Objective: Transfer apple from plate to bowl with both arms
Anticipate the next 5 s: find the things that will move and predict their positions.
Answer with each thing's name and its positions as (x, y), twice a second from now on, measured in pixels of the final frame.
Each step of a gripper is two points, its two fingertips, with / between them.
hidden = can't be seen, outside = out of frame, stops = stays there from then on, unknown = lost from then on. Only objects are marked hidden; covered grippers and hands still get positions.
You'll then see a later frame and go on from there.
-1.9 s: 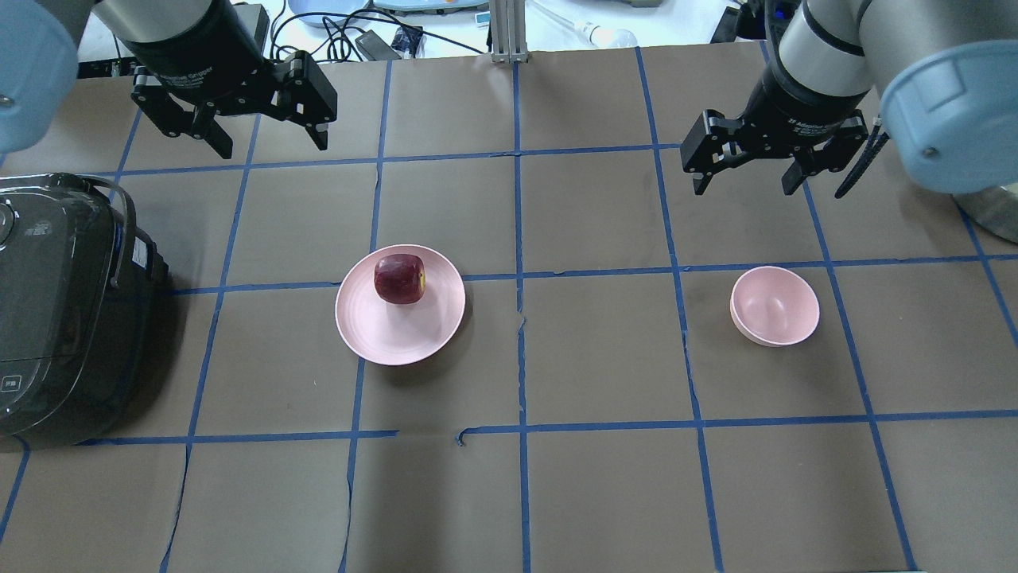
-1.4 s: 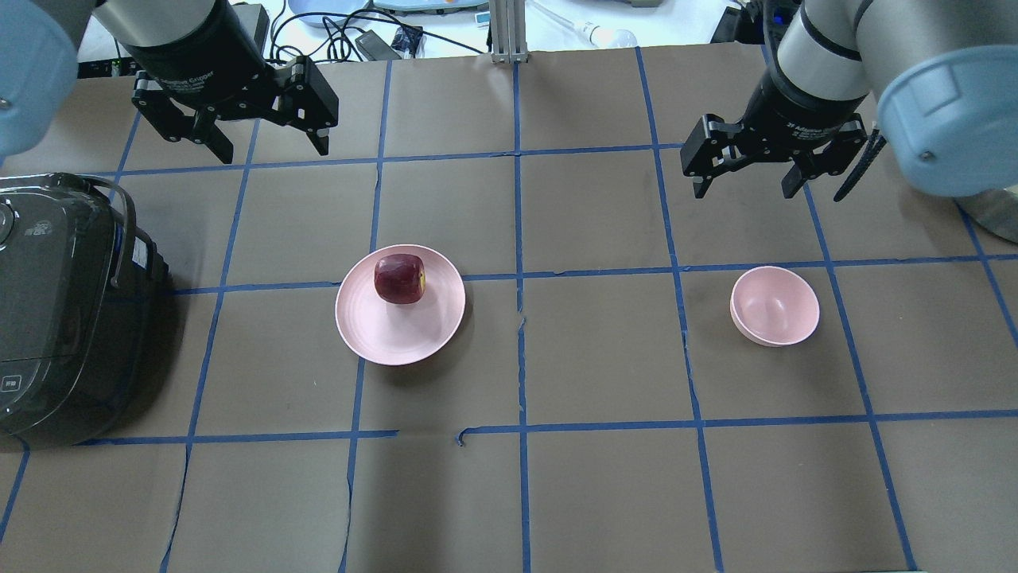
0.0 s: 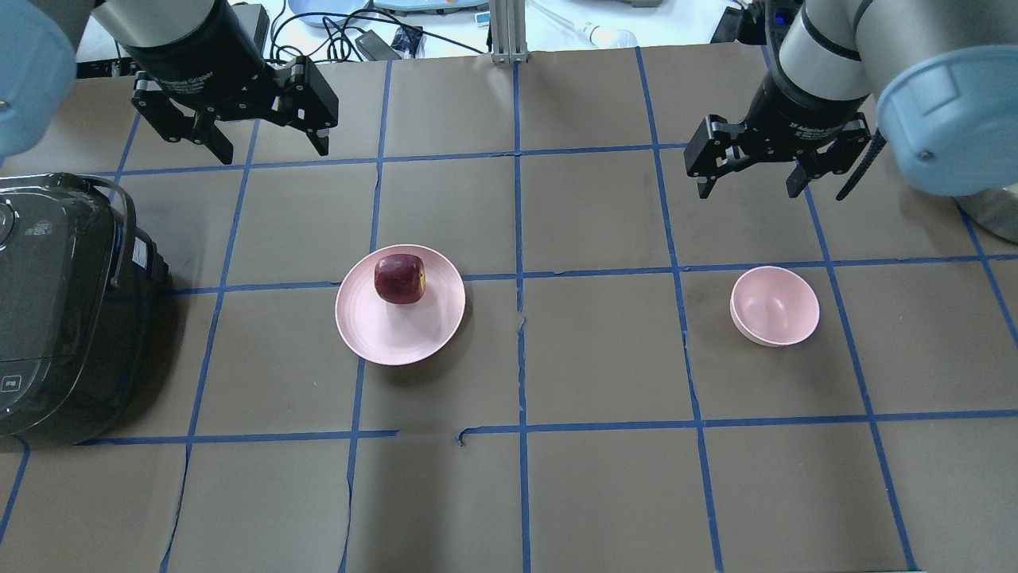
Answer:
small pink bowl: (775, 306) (775, 306) (775, 306) (775, 306) (775, 306) (775, 306) (775, 306) (760, 298) (745, 291) (696, 299) (640, 311)
robot's left gripper: (235, 158)/(322, 149) (236, 158)/(323, 149) (239, 157)/(325, 148) (277, 161)/(356, 150) (323, 217)/(390, 209) (354, 259)/(413, 253) (365, 270)/(421, 265) (370, 280)/(425, 275) (372, 282)/(427, 277) (373, 283)/(427, 278) (380, 283)/(422, 280)
robot's right gripper: (705, 191)/(786, 191) (710, 191)/(792, 190) (711, 191)/(793, 190) (764, 190)/(846, 194) (811, 234)/(884, 243) (782, 295)/(847, 299) (776, 319)/(837, 323) (793, 324)/(810, 326) (783, 305)/(787, 306) (715, 294)/(719, 294) (665, 321)/(668, 322)

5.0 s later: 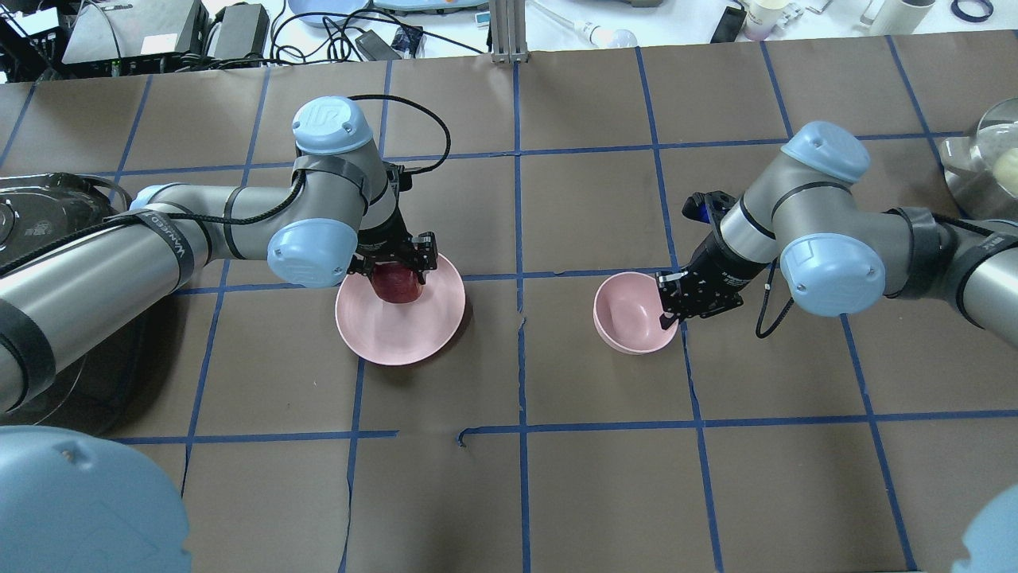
red apple: (396, 279) (383, 258) (382, 238) (413, 235) (504, 248) (587, 279) (624, 310) (628, 329) (628, 333) (627, 328) (627, 325)
robot's left gripper: (380, 282)/(422, 279) (365, 258)/(408, 257) (361, 239)/(406, 238) (389, 233)/(436, 231) (479, 245)/(528, 237) (570, 274)/(620, 264) (594, 311)/(641, 302) (602, 318)/(650, 310) (597, 301)/(659, 290) (515, 261)/(582, 250) (363, 223)/(437, 212)
robot's right gripper: (663, 323)/(666, 324) (645, 336)/(648, 337) (658, 339)/(664, 339) (678, 274)/(730, 276) (729, 170)/(802, 172) (765, 141)/(845, 143) (788, 133)/(870, 137) (790, 130)/(872, 134) (793, 129)/(876, 133) (793, 128)/(877, 132) (746, 151)/(830, 150)

